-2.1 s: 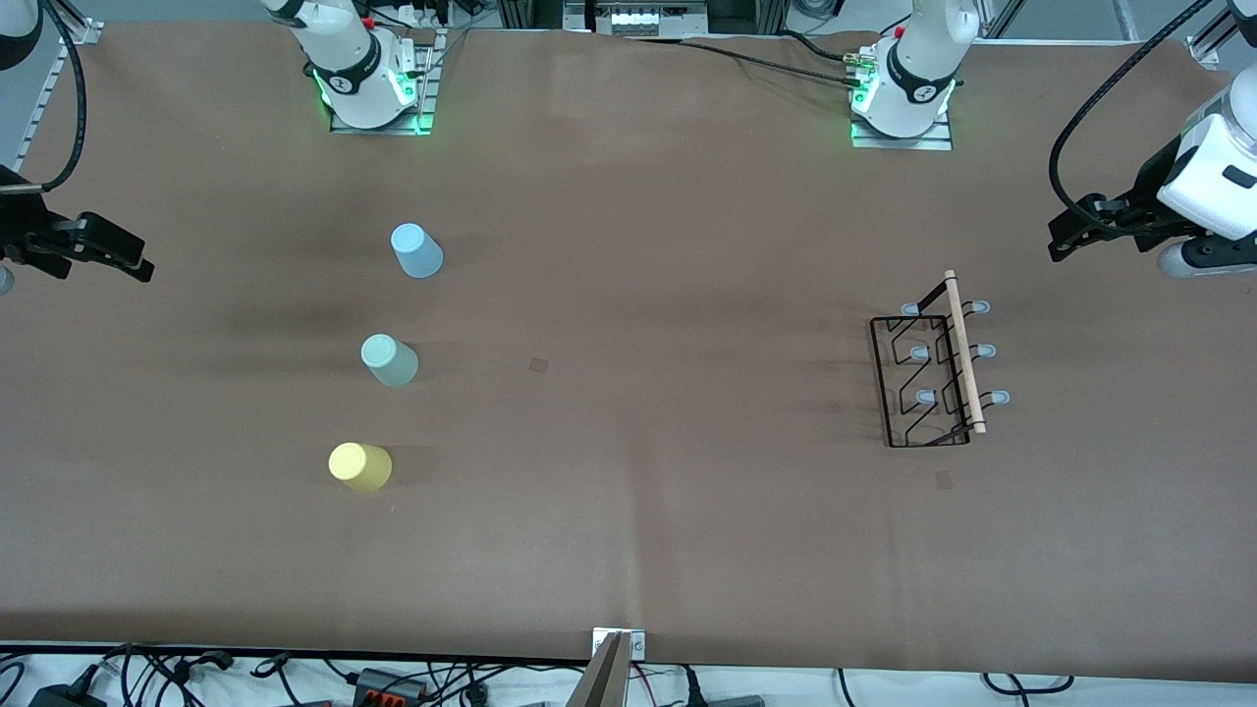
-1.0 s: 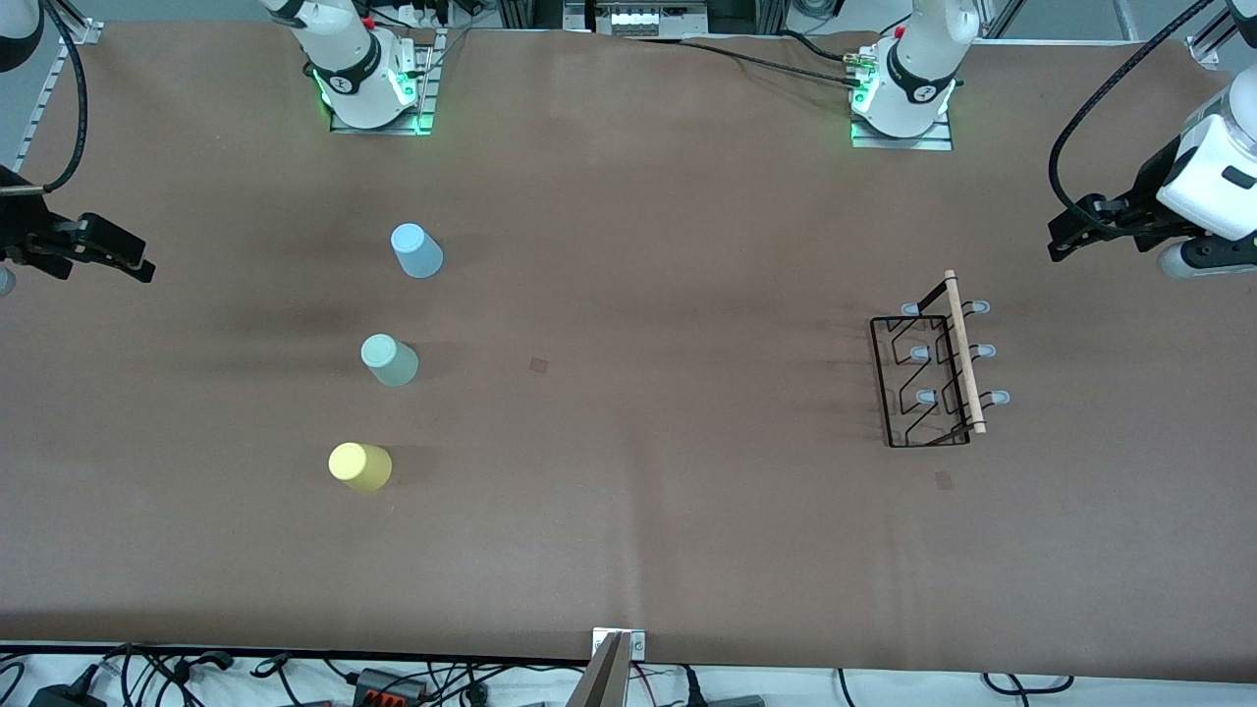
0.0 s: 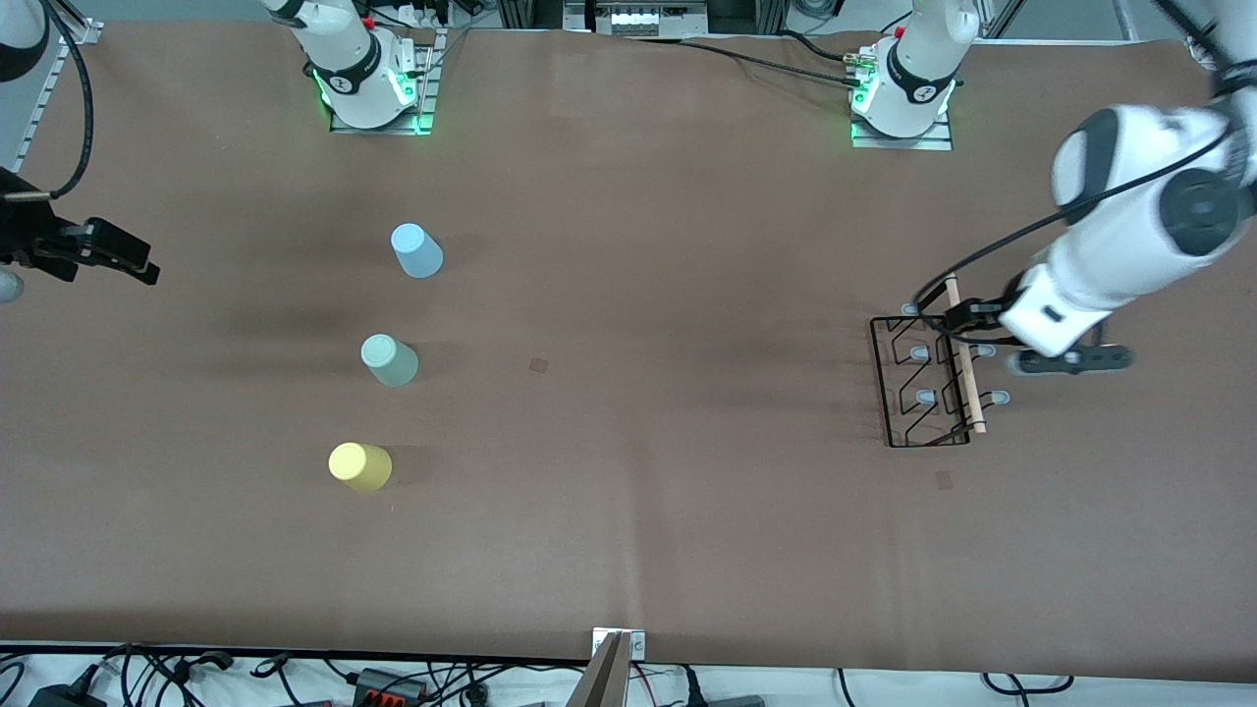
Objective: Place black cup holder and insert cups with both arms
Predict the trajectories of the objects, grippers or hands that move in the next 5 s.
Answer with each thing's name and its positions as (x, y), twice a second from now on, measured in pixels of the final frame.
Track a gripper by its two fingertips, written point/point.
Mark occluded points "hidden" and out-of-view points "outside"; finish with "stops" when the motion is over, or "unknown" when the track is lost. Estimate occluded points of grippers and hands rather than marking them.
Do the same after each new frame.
black wire cup holder with wooden handle: (935, 369) (935, 369) (923, 367) (832, 332) (719, 353) (625, 368) (618, 363) (605, 359) stops
pale green cup: (389, 359) (389, 359) (389, 359) (389, 359) (389, 359) (387, 359) (379, 358) (382, 364) (423, 346) (481, 322) (543, 297)
robot's left gripper: (951, 332)/(1013, 329) (920, 341)/(971, 340) (939, 341)/(950, 341) (827, 297)/(837, 295) (663, 286)/(674, 286) (603, 331)/(614, 331) (592, 323)/(602, 323) (592, 325)/(605, 325) (620, 339)/(665, 334) (812, 370)/(865, 367) (888, 359)/(964, 362)
robot's right gripper: (78, 275)/(153, 279) (163, 310)/(232, 308) (302, 371)/(361, 370) (335, 365)/(389, 368) (353, 358)/(404, 363) (363, 352)/(400, 356) (350, 351)/(387, 354) (347, 355)/(388, 355) (365, 351)/(406, 351) (478, 303)/(519, 297) (511, 284)/(552, 279)

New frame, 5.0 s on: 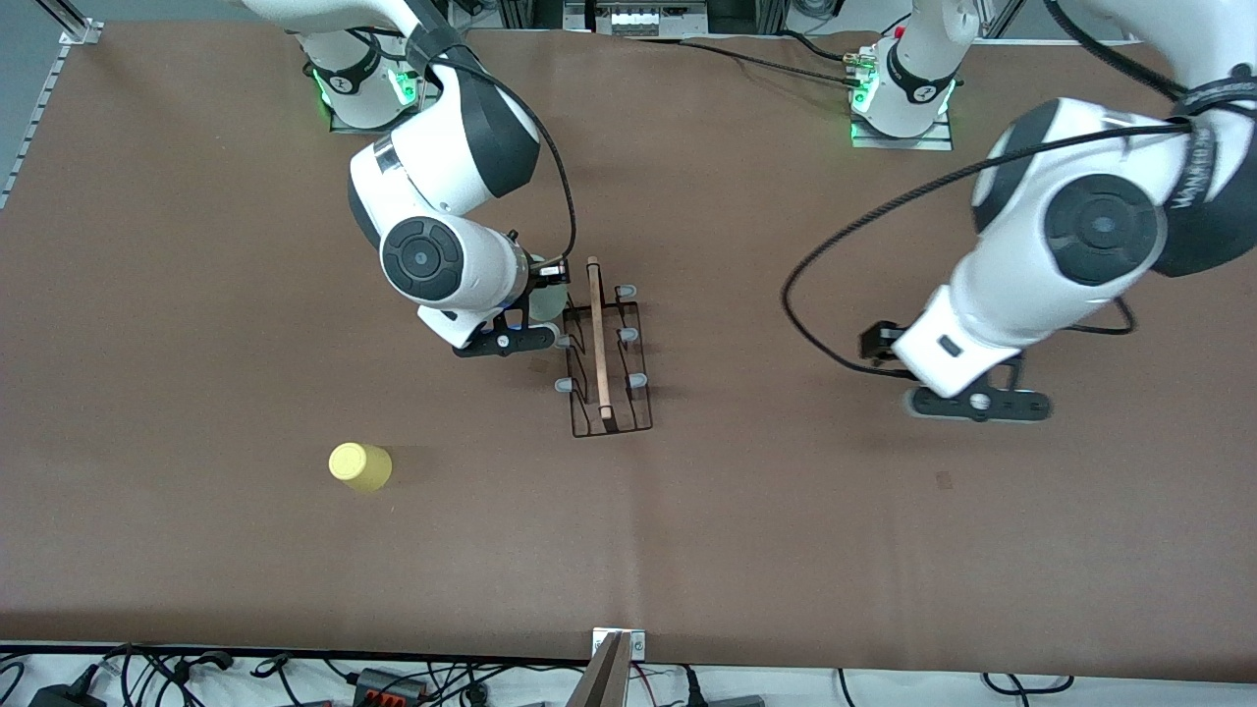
yellow cup: (359, 465) (359, 465) (359, 465) (359, 465) (359, 465) (359, 465) (360, 463) (362, 458) (387, 448) (495, 410) (542, 395)
robot's left gripper: (875, 358)/(950, 362) (1052, 321)/(1133, 320) (1074, 279)/(1155, 276) (1074, 267)/(1153, 263) (1073, 271)/(1147, 267) (1067, 271)/(1142, 268) (1057, 268)/(1133, 267) stops
robot's right gripper: (511, 283)/(552, 279) (521, 283)/(561, 278) (531, 291)/(571, 287) (495, 313)/(555, 315) (318, 430)/(376, 444) (295, 464)/(352, 471) (318, 465)/(373, 473) (331, 465)/(371, 467) (347, 452)/(389, 449) (485, 405)/(528, 394) (521, 387)/(563, 375)

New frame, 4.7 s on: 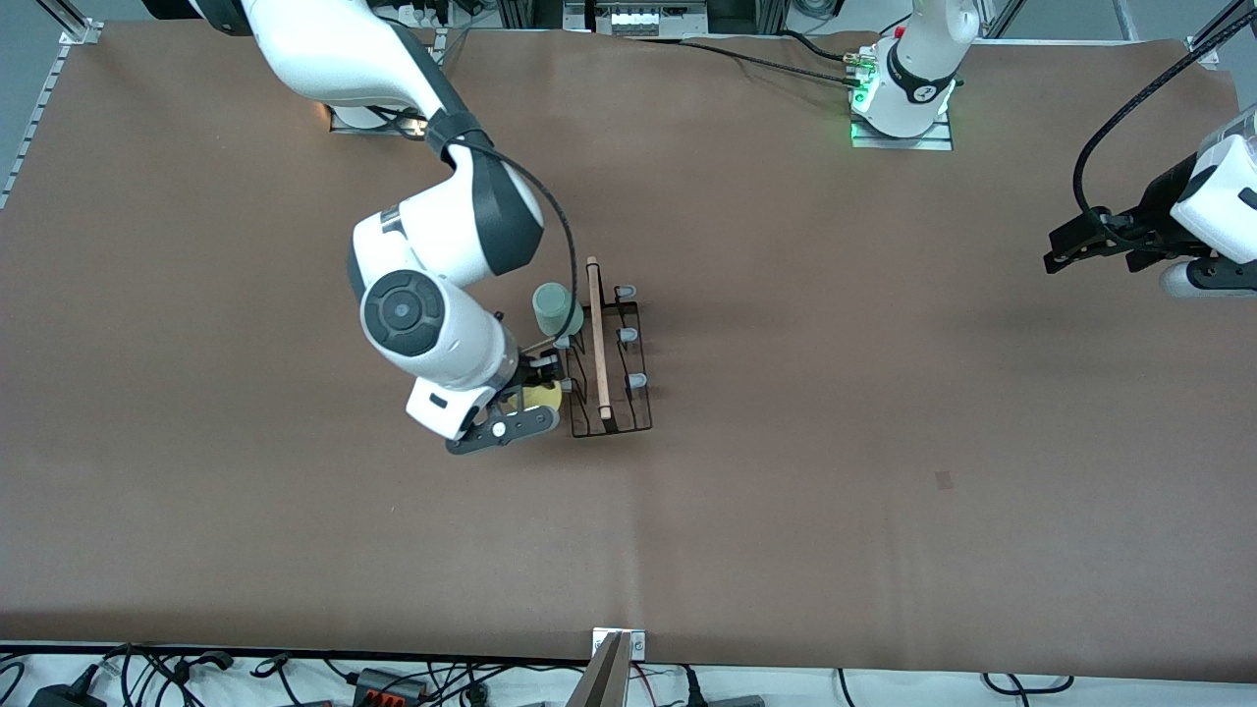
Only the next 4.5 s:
yellow cup: (532, 395) (547, 395) (559, 394) stops
robot's left gripper: (1050, 266)/(1125, 266) (1060, 264)/(1135, 261) (1060, 263)/(1135, 261) (1067, 263)/(1142, 260) stops
robot's right gripper: (504, 396)/(546, 384) (525, 388)/(567, 377) (533, 399)/(574, 388) (541, 396)/(580, 385) (496, 399)/(557, 386) (298, 388)/(370, 387) (138, 373)/(211, 381) (33, 322)/(113, 327) (61, 299)/(137, 304) (68, 252)/(144, 256)

